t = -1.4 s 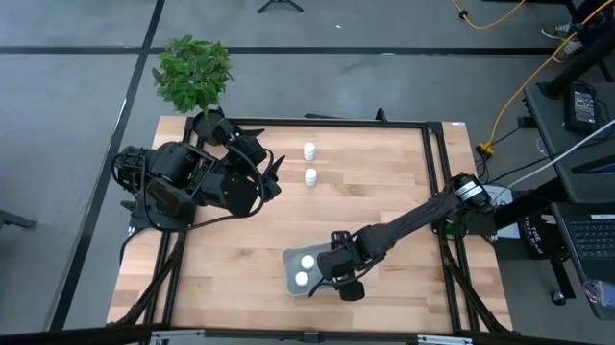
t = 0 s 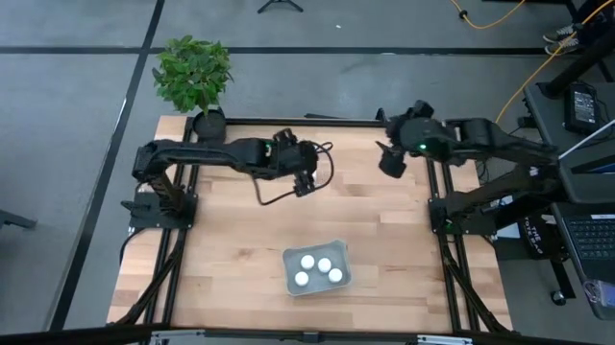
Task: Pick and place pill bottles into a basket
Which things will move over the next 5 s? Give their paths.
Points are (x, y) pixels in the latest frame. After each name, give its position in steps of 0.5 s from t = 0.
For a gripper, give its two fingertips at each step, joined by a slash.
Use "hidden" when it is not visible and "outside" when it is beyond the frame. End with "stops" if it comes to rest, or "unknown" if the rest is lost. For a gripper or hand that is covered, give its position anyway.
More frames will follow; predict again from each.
white pill bottle: (310, 177) (310, 177) (310, 177) (310, 177) (310, 176) (313, 175) (320, 178) (316, 193) (291, 228) (297, 246) hidden
robot's left gripper: (303, 148)/(312, 169) (309, 153)/(318, 171) (309, 164)/(317, 181) (308, 169)/(318, 186) (307, 166)/(318, 182) (311, 171)/(320, 184) (315, 179)/(319, 186) (317, 183)/(320, 192) (293, 220)/(291, 232) (297, 240)/(294, 252) (310, 247)/(309, 259)
robot's right gripper: (376, 142)/(389, 120) (389, 133)/(402, 109) (389, 132)/(401, 108) (388, 136)/(398, 111) (387, 139)/(396, 114) (387, 139)/(396, 114) (387, 139)/(396, 114) (387, 138)/(396, 113) (381, 136)/(391, 112) (377, 146)/(386, 124) (380, 155)/(386, 130)

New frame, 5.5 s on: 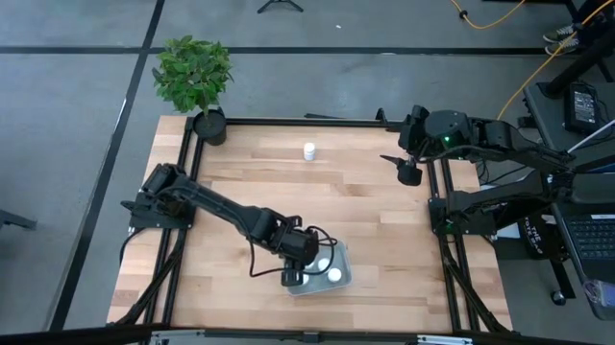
robot's left gripper: (304, 251)/(305, 263) (300, 251)/(300, 263) (299, 254)/(299, 266) (298, 258)/(298, 269) (298, 257)/(299, 271) (293, 257)/(297, 275) (297, 236)/(301, 257) (290, 217)/(297, 240) (278, 194)/(285, 219) (268, 189)/(276, 214) (268, 189)/(276, 214)
robot's right gripper: (381, 157)/(386, 132) (381, 157)/(386, 132) (381, 157)/(386, 132) (382, 158)/(387, 133) (383, 158)/(387, 133) (383, 158)/(387, 133) (369, 165)/(370, 139) (321, 164)/(320, 145) (304, 141)/(307, 124) (305, 147)/(311, 131) (304, 151)/(309, 135)

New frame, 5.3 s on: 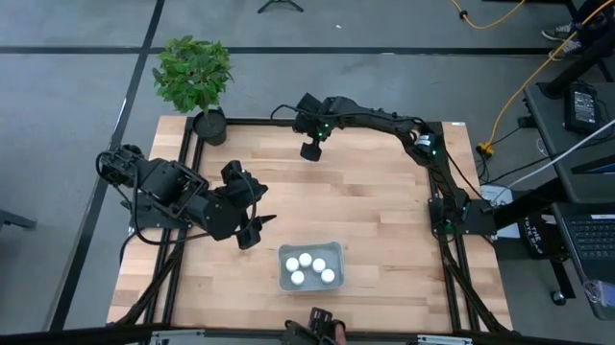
white pill bottle: (309, 151) hidden hidden hidden (331, 159) (359, 193) (341, 235) (329, 248) hidden hidden hidden
robot's left gripper: (268, 189)/(276, 215) (267, 191)/(275, 216) (266, 191)/(274, 216) (267, 191)/(274, 217) (262, 184)/(271, 210) (251, 177)/(265, 200) (243, 190)/(257, 211) (224, 189)/(233, 214) stops
robot's right gripper: (305, 152)/(310, 136) (306, 158)/(311, 143) (307, 156)/(311, 147) (310, 168)/(312, 161) (322, 170)/(321, 160) (361, 198)/(357, 185) (343, 243)/(340, 231) (330, 253)/(329, 242) (332, 262)/(331, 250) stops

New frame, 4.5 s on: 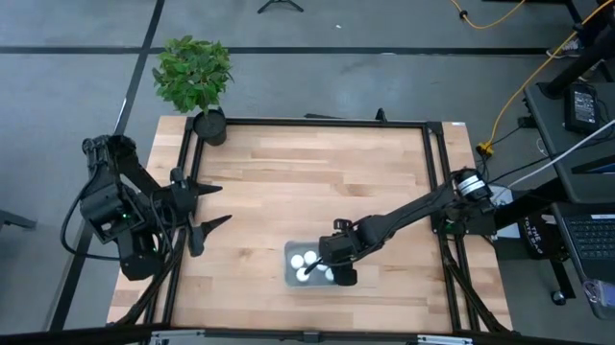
robot's left gripper: (223, 189)/(232, 215) (223, 189)/(232, 215) (222, 192)/(230, 219) (211, 167)/(219, 194) (203, 152)/(208, 160) (224, 185)/(229, 195) (225, 190)/(231, 206) (224, 182)/(231, 198) (225, 194)/(231, 210) (222, 213)/(226, 228) (230, 201)/(236, 208)
robot's right gripper: (332, 263)/(332, 252) (333, 266)/(333, 251) (334, 262)/(335, 245) (319, 213)/(320, 193) (367, 171)/(367, 155) (412, 185)/(406, 170) (388, 196)/(386, 185) (383, 199)/(383, 189) (384, 204)/(383, 194) stops

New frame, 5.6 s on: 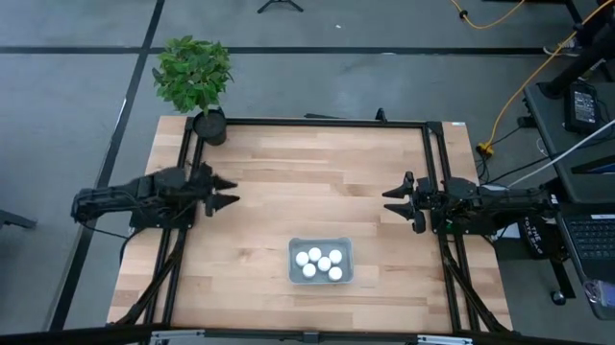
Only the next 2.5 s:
robot's left gripper: (236, 190)/(239, 200) (244, 178)/(245, 196) (245, 183)/(243, 203) stops

